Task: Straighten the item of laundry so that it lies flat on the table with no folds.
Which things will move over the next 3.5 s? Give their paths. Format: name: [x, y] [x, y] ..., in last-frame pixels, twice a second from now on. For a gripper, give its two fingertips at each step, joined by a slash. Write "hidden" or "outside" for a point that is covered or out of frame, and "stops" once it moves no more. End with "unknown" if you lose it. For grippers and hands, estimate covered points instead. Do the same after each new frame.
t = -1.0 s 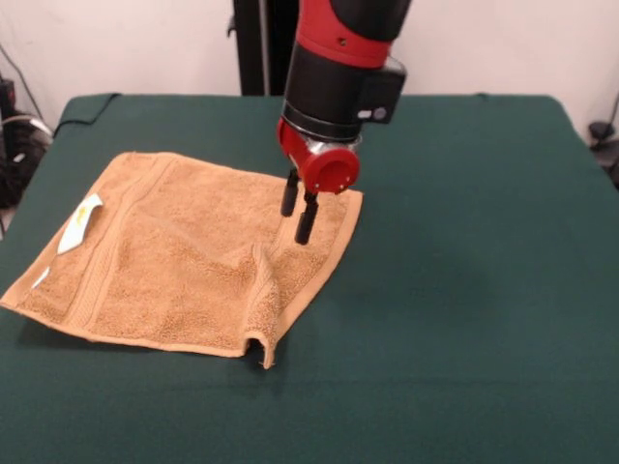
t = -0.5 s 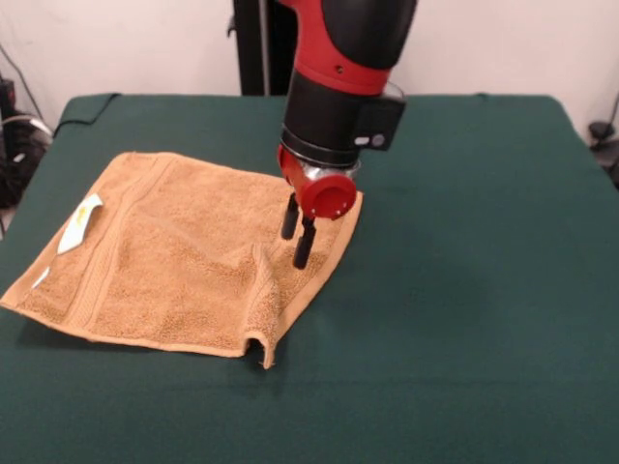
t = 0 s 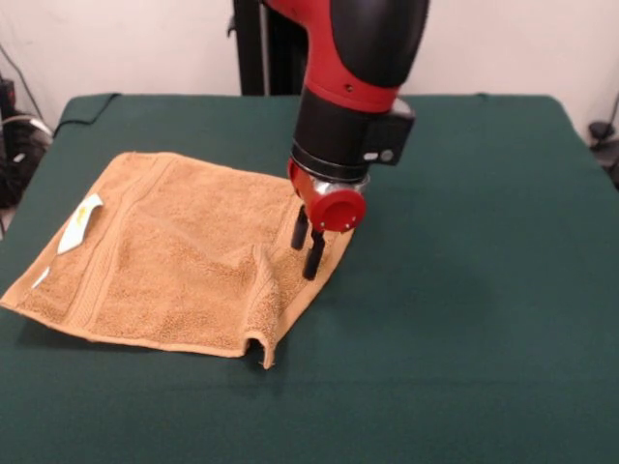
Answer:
gripper: [320, 277]/[311, 255] [346, 276]/[336, 254] [369, 255]/[358, 234] [368, 227]/[358, 208] [340, 216]/[334, 197] [326, 204]/[319, 185] [333, 210]/[324, 192] [337, 228]/[326, 210]

